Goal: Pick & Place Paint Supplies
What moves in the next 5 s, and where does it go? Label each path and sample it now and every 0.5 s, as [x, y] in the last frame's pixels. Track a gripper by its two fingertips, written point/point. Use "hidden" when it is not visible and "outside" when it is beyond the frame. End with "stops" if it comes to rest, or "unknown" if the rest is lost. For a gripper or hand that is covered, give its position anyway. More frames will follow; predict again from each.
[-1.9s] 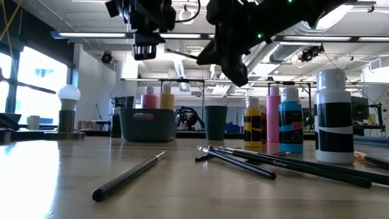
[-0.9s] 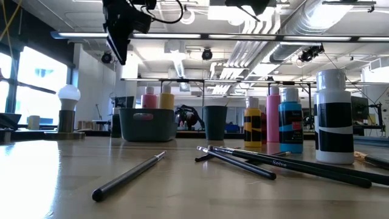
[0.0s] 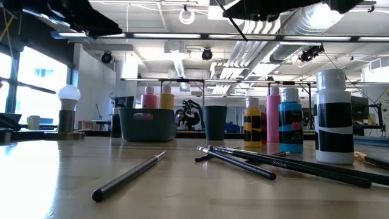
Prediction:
thin black paintbrush: [225, 12] [230, 6] [221, 4] [193, 2] [175, 1] [171, 1] [171, 1] [171, 3] [173, 7] [174, 13] [174, 15]
robot's left gripper: [122, 31]/[118, 26] [119, 31]/[114, 26] [122, 37]/[118, 31] [131, 32]/[125, 25] [156, 24]/[150, 17] [182, 19]/[178, 12] [182, 13]/[180, 11] [180, 13]/[180, 13] [181, 26]/[180, 25] [181, 39]/[181, 39] [182, 42]/[180, 38]
robot's right gripper: [224, 13]/[224, 13] [228, 2]/[228, 2] outside outside outside outside outside outside outside outside outside

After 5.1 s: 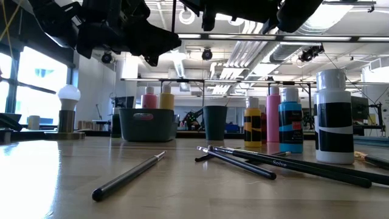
thin black paintbrush: [174, 15] [176, 13] [187, 25] [203, 46] [209, 70] [211, 88] [211, 105] [211, 118] stops
robot's left gripper: [182, 43]/[180, 38] [182, 31]/[176, 20] [163, 25]/[158, 14] [149, 30]/[143, 20] [149, 31]/[143, 21] [149, 32]/[143, 22] [149, 32]/[143, 21] [148, 32]/[143, 21] [145, 42]/[139, 31] [145, 57]/[140, 49] [146, 63]/[142, 55]
robot's right gripper: outside outside [182, 5]/[182, 5] [199, 38]/[199, 38] [206, 61]/[206, 62] [207, 80]/[207, 80] [206, 82]/[209, 82] [203, 68]/[210, 69] [215, 19]/[219, 21] [243, 23]/[243, 24] [248, 25]/[248, 25]

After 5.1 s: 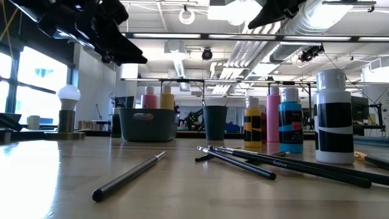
robot's right gripper: [251, 30]/[251, 30] [256, 58]/[256, 58] [255, 49]/[255, 49] [267, 71]/[267, 71] [273, 74]/[277, 74] [269, 75]/[280, 76] [268, 88]/[280, 88] [269, 92]/[280, 93] [268, 91]/[278, 92] stops

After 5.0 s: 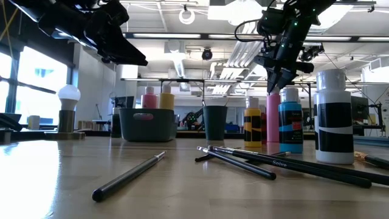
tall pink paint bottle: [274, 116] [274, 114] [263, 97] [243, 68] [219, 76] [209, 91] [196, 98] [197, 103] [196, 110] stops
robot's right gripper: [270, 92]/[276, 92] [270, 90]/[275, 91] [261, 69]/[266, 70] [245, 42]/[250, 45] [223, 49]/[227, 53] [210, 65]/[215, 69] [196, 67]/[201, 70] [196, 71]/[200, 74] [193, 78]/[198, 81] [189, 75]/[196, 80] [188, 75]/[197, 81]

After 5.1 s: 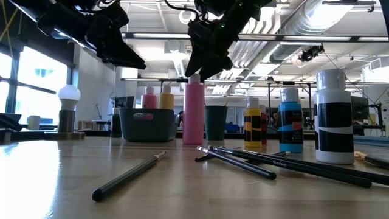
robot's left gripper: [146, 68]/[145, 64] [145, 69]/[144, 66] [143, 72]/[142, 68] [143, 72]/[142, 68] [148, 64]/[148, 59] [158, 73]/[158, 69] [155, 81]/[159, 81] [156, 84]/[157, 82] [153, 94]/[153, 94] [160, 106]/[160, 106] [160, 118]/[160, 118]
robot's right gripper: [189, 74]/[197, 81] [210, 36]/[214, 45] [262, 16]/[261, 25] [279, 34]/[278, 38] outside/[292, 5] [292, 19]/[289, 23] [290, 22]/[288, 26] [289, 25]/[287, 28] [288, 26]/[287, 29] stops

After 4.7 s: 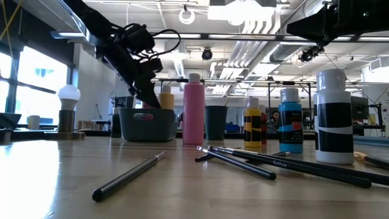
robot's left gripper: [160, 110]/[160, 110] [164, 121]/[164, 121] [161, 124]/[161, 124] [159, 106]/[159, 106] [157, 107]/[157, 107] [161, 108]/[161, 108] [166, 114]/[166, 114] [163, 115]/[163, 115] [167, 111]/[167, 111] [165, 108]/[165, 108] [164, 114]/[164, 114]

